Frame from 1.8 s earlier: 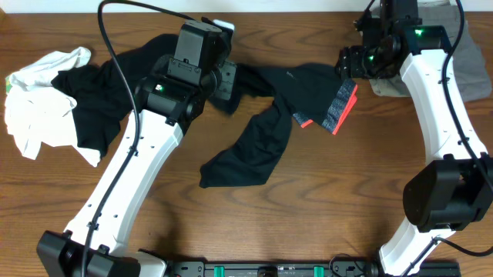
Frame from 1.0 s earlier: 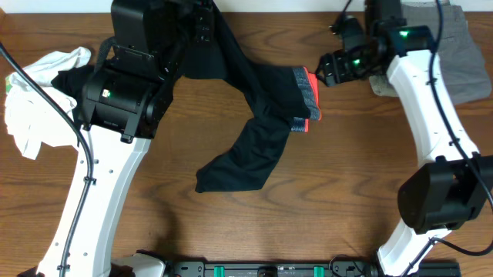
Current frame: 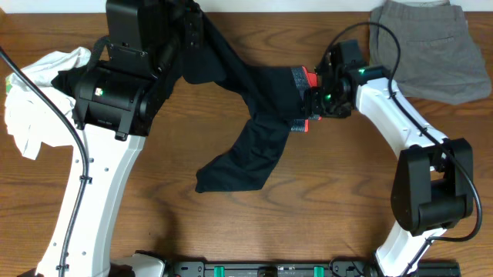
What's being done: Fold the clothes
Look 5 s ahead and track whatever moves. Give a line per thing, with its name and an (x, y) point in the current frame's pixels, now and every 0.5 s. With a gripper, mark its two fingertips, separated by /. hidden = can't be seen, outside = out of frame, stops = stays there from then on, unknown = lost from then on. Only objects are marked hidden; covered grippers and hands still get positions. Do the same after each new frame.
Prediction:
dark leggings with red waistband: (253, 106) (253, 106) (253, 106) (252, 106) (248, 104) (253, 95) (291, 78) (291, 102) (310, 122) (285, 106) (284, 114)
robot's left gripper: outside (182, 1)/(183, 1) (182, 2)/(183, 2) (182, 2)/(183, 2) (182, 2)/(183, 2) (175, 8)/(176, 8) (102, 6)/(104, 6) outside (69, 44)/(70, 44) (155, 68)/(156, 68) (185, 81)/(186, 81)
robot's right gripper: (301, 110)/(320, 111) (302, 114)/(318, 123) (288, 102)/(307, 119) (280, 113)/(298, 127) (285, 96)/(294, 101) (325, 72)/(325, 72) outside outside (468, 1)/(468, 1) (376, 25)/(376, 25) (351, 36)/(351, 36)

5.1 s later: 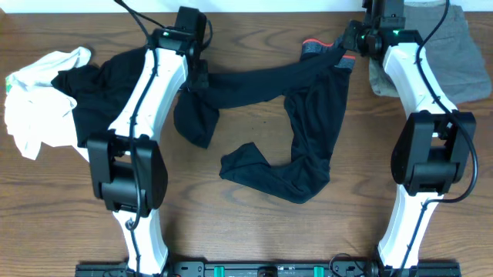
dark leggings with red waistband: (283, 115) (282, 110) (279, 73) (285, 154) (270, 189) (277, 138) (283, 109) (281, 112) (281, 114) (276, 119) (276, 119)
robot's left gripper: (187, 84)/(188, 84) (180, 73)/(181, 73) (109, 37)/(110, 37) (11, 139)/(13, 139) outside (41, 88)/(42, 88) (137, 49)/(138, 49) (169, 59)/(170, 59) (175, 68)/(176, 68) (156, 90)/(182, 84) (146, 87)/(182, 78)
robot's right gripper: (350, 34)/(350, 34) (355, 24)/(355, 24) outside outside outside (442, 30)/(442, 30) (379, 23)/(379, 23) (351, 25)/(351, 25) (313, 16)/(315, 16) (298, 14)/(317, 16) (315, 23)/(351, 27)

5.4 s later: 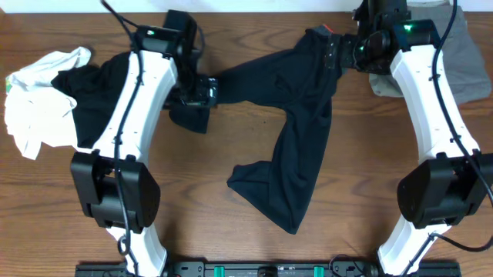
crumpled black garment: (119, 86) (119, 86) (119, 86) (119, 86) (97, 88) (82, 92) (79, 93) stops
crumpled white garment: (47, 105) (47, 105) (47, 105) (47, 105) (36, 111) (28, 119) stops
robot's left gripper: (179, 106)/(214, 107) (190, 107)/(218, 109) (146, 59)/(170, 54) (147, 73)/(171, 68) (116, 76)/(139, 69) (87, 79)/(109, 64) (87, 68)/(116, 50) (126, 109)/(155, 93) (165, 108)/(186, 102) (173, 104)/(180, 103) (170, 82)/(170, 82)
robot's right gripper: (325, 58)/(362, 63) (336, 61)/(372, 68) (335, 64)/(371, 71) (335, 64)/(371, 71) (335, 64)/(371, 71) (335, 64)/(370, 71) (334, 60)/(369, 67) (332, 59)/(366, 66) stops

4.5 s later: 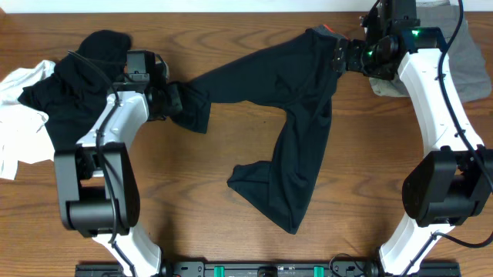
dark leggings with red waistband: (276, 119) (274, 114) (260, 108) (258, 112) (258, 112) (258, 112) (258, 112) (258, 112) (249, 103) (240, 96) (227, 100)
robot's left gripper: (173, 104)/(180, 103) (170, 82)/(170, 82) (105, 53)/(133, 47) (150, 109)/(182, 102) (196, 166)/(222, 165) (215, 177)/(243, 184) (230, 179)/(247, 186) (237, 186)/(238, 187) (199, 154)/(200, 154) (145, 133)/(146, 132) (100, 156)/(101, 155)
robot's right gripper: (331, 61)/(365, 68) (331, 62)/(365, 68) (331, 61)/(365, 67) (330, 61)/(365, 66) (334, 62)/(369, 67) (334, 67)/(369, 72) stops

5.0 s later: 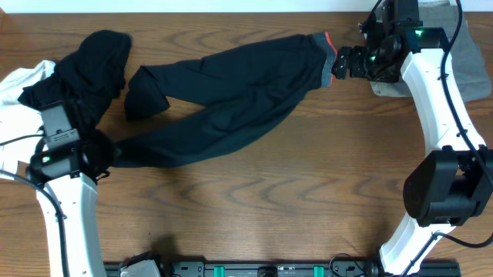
dark leggings with red waistband: (227, 100) (225, 104) (225, 104) (224, 103) (226, 104) (229, 106) (232, 106) (235, 106) (235, 106) (236, 107) (247, 113)
robot's left gripper: (100, 156)/(101, 155) (86, 165)/(115, 134) (104, 153)/(133, 126) (115, 153)/(145, 129) (115, 153)/(144, 128) stops
robot's right gripper: (333, 69)/(368, 72) (327, 65)/(359, 66) (317, 65)/(343, 66) (324, 67)/(324, 67) (327, 63)/(327, 63) (332, 51)/(332, 51) (320, 36)/(320, 36) (314, 32)/(348, 33) (322, 80)/(345, 79) (334, 93)/(334, 93) (353, 72)/(355, 73)

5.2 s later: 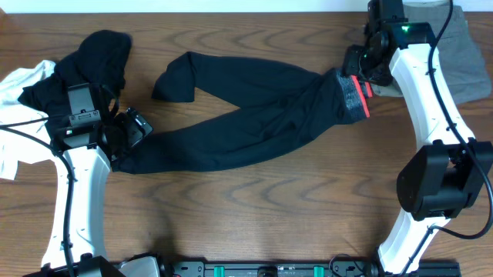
dark leggings with red waistband: (253, 115) (253, 115) (253, 115) (252, 115) (261, 120) (270, 125) (273, 129) stops
robot's left gripper: (114, 150)/(144, 125) (114, 150)/(144, 125) (114, 149)/(144, 125) (114, 149)/(144, 125) (114, 149)/(144, 125) (114, 149)/(144, 125) (118, 133)/(151, 116) (152, 90)/(183, 82) (172, 83)/(204, 87) (181, 90)/(206, 98) (190, 96)/(198, 99)
robot's right gripper: (345, 71)/(369, 77) (367, 102)/(392, 110) (375, 116)/(390, 128) (357, 110)/(362, 113) (370, 136)/(370, 136) (396, 167)/(408, 172) (386, 139)/(412, 150) (350, 90)/(381, 97) (344, 92)/(376, 97) stops

